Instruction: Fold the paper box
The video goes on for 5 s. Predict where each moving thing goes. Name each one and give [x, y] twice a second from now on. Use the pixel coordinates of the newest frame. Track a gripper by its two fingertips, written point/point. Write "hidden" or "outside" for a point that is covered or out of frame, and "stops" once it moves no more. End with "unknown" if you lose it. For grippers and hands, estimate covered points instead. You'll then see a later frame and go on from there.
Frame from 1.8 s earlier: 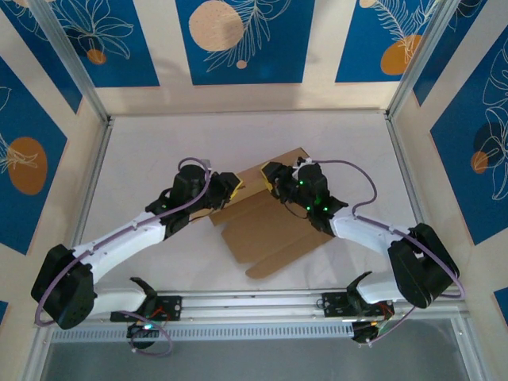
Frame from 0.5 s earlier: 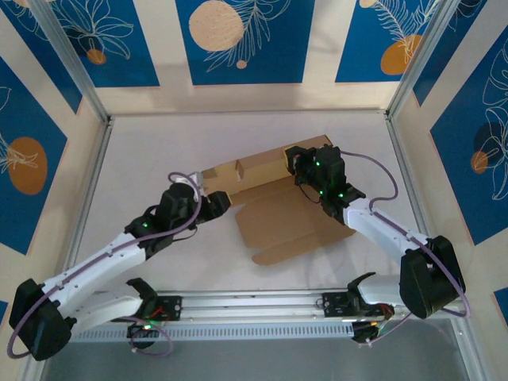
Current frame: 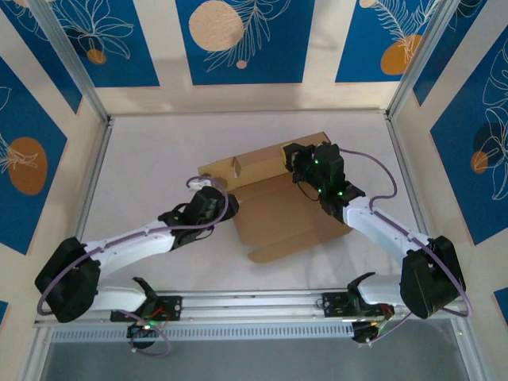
brown cardboard box: [280, 197] [279, 191] [275, 190] [270, 193] [274, 196] [285, 202] [295, 210] [299, 215] [298, 214] [292, 209] [287, 207]
robot's left gripper: [220, 206]/[234, 201] [228, 196]/[235, 193] [234, 190]/[234, 190] [234, 193]/[239, 193] [240, 191]/[250, 191] [235, 200]/[248, 201] [222, 201]/[236, 202] [202, 188]/[219, 191] [220, 217]/[232, 211] [231, 213]/[242, 204] [240, 199]/[245, 196]
robot's right gripper: [284, 147]/[284, 148] [284, 144]/[284, 145] [279, 146]/[280, 146] [273, 151]/[273, 152] [275, 150]/[275, 151] [292, 158]/[292, 159] [294, 163]/[294, 164] [298, 166]/[298, 167] [298, 164]/[298, 165] [296, 159]/[296, 160] [292, 159]/[292, 159]

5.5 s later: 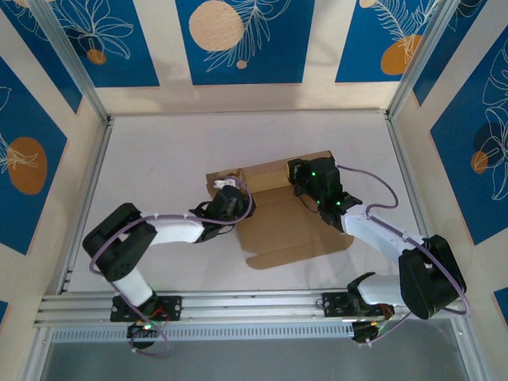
brown cardboard box: [285, 209] [284, 211] [286, 214] [293, 218] [298, 219] [298, 218] [298, 219] [299, 224] [299, 221] [299, 217] [299, 214]
robot's left gripper: [248, 202]/[253, 200] [252, 206]/[258, 205] [252, 209]/[260, 208] [234, 185]/[249, 191] [213, 195]/[229, 202] [230, 198]/[239, 202] [238, 200]/[244, 200] [242, 197]/[250, 197] [190, 195]/[200, 194] [211, 218]/[222, 220] [217, 210]/[229, 213]
robot's right gripper: [287, 163]/[287, 163] [285, 168]/[285, 169] [286, 168]/[286, 169] [288, 170]/[288, 171] [291, 171]/[291, 171] [288, 170]/[288, 171] [287, 173]/[287, 174] [292, 179]/[292, 179] [293, 179]/[293, 179] [292, 175]/[292, 176] [288, 167]/[288, 168]

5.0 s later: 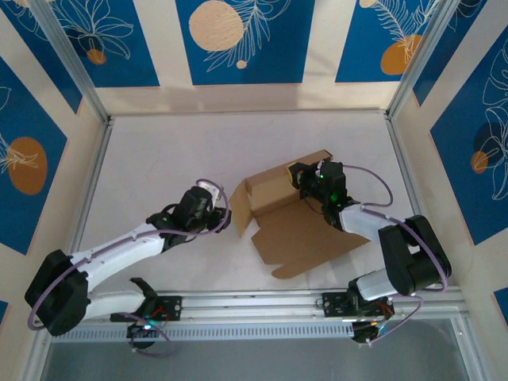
brown cardboard box: [299, 214] [302, 215] [301, 217] [297, 216] [292, 211] [292, 204] [295, 215] [285, 214] [274, 214] [263, 214] [256, 216]
robot's left gripper: [216, 210]/[228, 213] [240, 212]/[254, 219] [244, 203]/[261, 213] [245, 198]/[259, 207] [244, 194]/[255, 201] [240, 188]/[250, 195] [249, 188]/[256, 196] [246, 182]/[256, 193] [240, 176]/[252, 185] [238, 171]/[249, 178] [237, 170]/[248, 177]
robot's right gripper: [288, 167]/[288, 168] [288, 169]/[288, 170] [287, 171]/[287, 171] [288, 174]/[288, 175] [287, 178]/[290, 193] [292, 153]/[305, 162] [276, 160]/[295, 160] [274, 164]/[293, 162] [272, 163]/[290, 162] [260, 167]/[277, 165] [257, 169]/[272, 167]

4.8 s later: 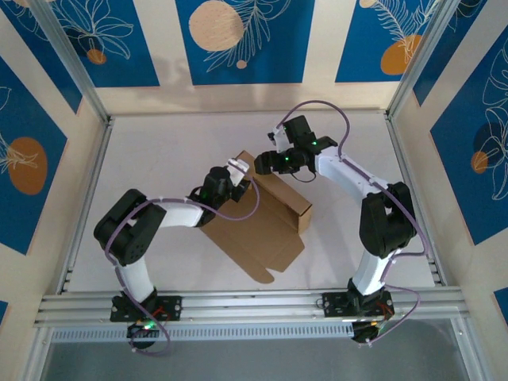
brown cardboard box: [256, 216] [255, 215] [254, 215] [252, 216] [251, 219] [252, 224] [258, 226] [265, 225] [261, 227] stops
robot's left gripper: [238, 170]/[248, 177] [234, 166]/[247, 174] [219, 159]/[234, 168] [232, 161]/[244, 172] [241, 163]/[245, 168] [241, 172]/[244, 175] [245, 172]/[248, 175] [244, 171]/[246, 172] [238, 174]/[247, 178] [236, 176]/[250, 183] [218, 167]/[233, 172]
robot's right gripper: [256, 170]/[273, 168] [256, 168]/[272, 165] [256, 168]/[271, 165] [255, 169]/[269, 166] [254, 171]/[268, 169] [270, 158]/[282, 164] [255, 169]/[265, 178] [254, 169]/[263, 180] [262, 166]/[274, 179] [278, 161]/[289, 166] [266, 188]/[275, 189]

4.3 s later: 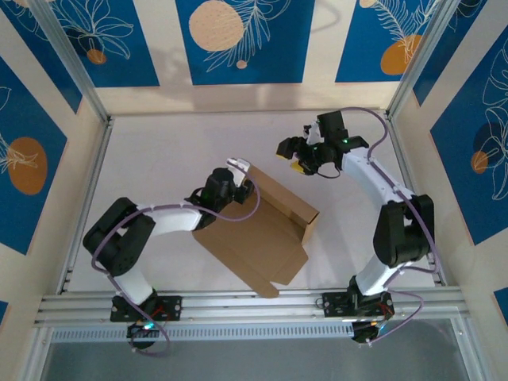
brown cardboard box: [257, 229] [259, 226] [261, 224] [264, 222] [271, 208] [279, 193] [267, 194] [257, 198] [253, 193] [247, 184] [241, 176]
robot's left gripper: [239, 172]/[252, 178] [226, 175]/[240, 181] [217, 157]/[232, 160] [202, 161]/[221, 162] [197, 173]/[215, 171] [187, 176]/[205, 174] [177, 177]/[195, 175] [170, 175]/[190, 174] [166, 179]/[186, 178] [167, 179]/[187, 179] [164, 176]/[184, 176]
robot's right gripper: [277, 155]/[290, 165] [269, 177]/[277, 179] [266, 191]/[275, 191] [272, 193]/[286, 189] [280, 198]/[297, 192] [297, 179]/[311, 175] [293, 199]/[308, 204] [283, 189]/[302, 192] [269, 177]/[288, 161] [261, 175]/[274, 157] [277, 181]/[283, 176]

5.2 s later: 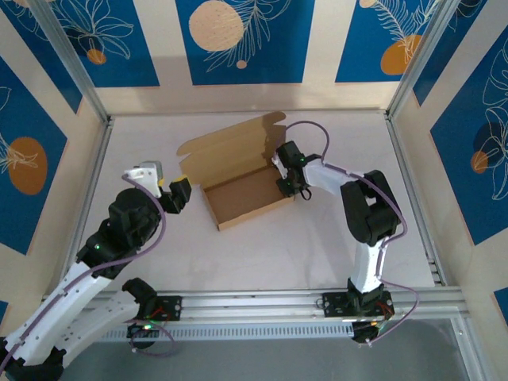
brown cardboard box: [239, 172] [238, 173] [236, 174] [235, 175] [240, 175] [240, 175] [241, 176] [245, 177] [248, 178] stops
robot's left gripper: [163, 175]/[184, 176] [163, 176]/[184, 177] [163, 176]/[184, 176] [163, 176]/[184, 176] [165, 188]/[187, 186] [180, 214]/[199, 209] [196, 209]/[214, 203] [205, 213]/[212, 212] [209, 206]/[212, 206] [197, 186]/[218, 189] [177, 161]/[205, 168]
robot's right gripper: [286, 190]/[292, 187] [284, 178]/[299, 173] [283, 188]/[293, 185] [282, 184]/[285, 182] [288, 188]/[299, 184] [283, 192]/[299, 193] [280, 193]/[295, 194] [285, 193]/[301, 195] [289, 192]/[304, 194] [300, 175]/[320, 176] [296, 161]/[319, 153]

